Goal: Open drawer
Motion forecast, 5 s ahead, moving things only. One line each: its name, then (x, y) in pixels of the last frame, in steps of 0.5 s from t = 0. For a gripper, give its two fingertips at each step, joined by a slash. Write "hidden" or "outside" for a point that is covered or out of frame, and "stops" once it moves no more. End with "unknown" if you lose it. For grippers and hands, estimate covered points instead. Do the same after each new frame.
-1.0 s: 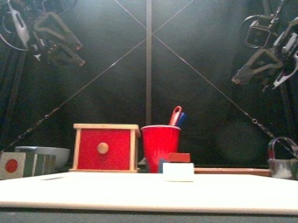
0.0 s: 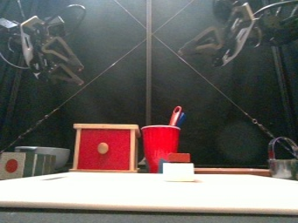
robot's left gripper: (82, 84)/(82, 66) (84, 106)/(92, 84) (88, 105)/(93, 90) (96, 126)/(105, 111) (92, 144)/(110, 119) (94, 156)/(114, 133) (92, 157)/(111, 137) (93, 155)/(112, 136) (95, 153)/(112, 137) (95, 155)/(111, 139) (88, 155)/(107, 135)
robot's right gripper: (185, 51)/(185, 51) (127, 87)/(127, 87) (107, 114)/(107, 114) (108, 125)/(108, 125) (105, 123)/(105, 123) (103, 122)/(103, 122) stops

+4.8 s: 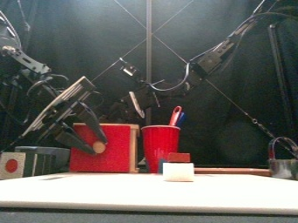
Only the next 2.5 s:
red wooden drawer with knob: (101, 149) (96, 147) (93, 147) stops
robot's left gripper: (91, 155)/(109, 137) (84, 153)/(105, 131) (76, 157)/(98, 133) (78, 158)/(106, 128) (68, 145)/(97, 112) (58, 93)/(67, 55)
robot's right gripper: (101, 121)/(101, 121) (101, 123)/(101, 123) (101, 123)/(101, 123) (101, 123)/(101, 123) (100, 122)/(100, 122) (97, 114)/(97, 114)

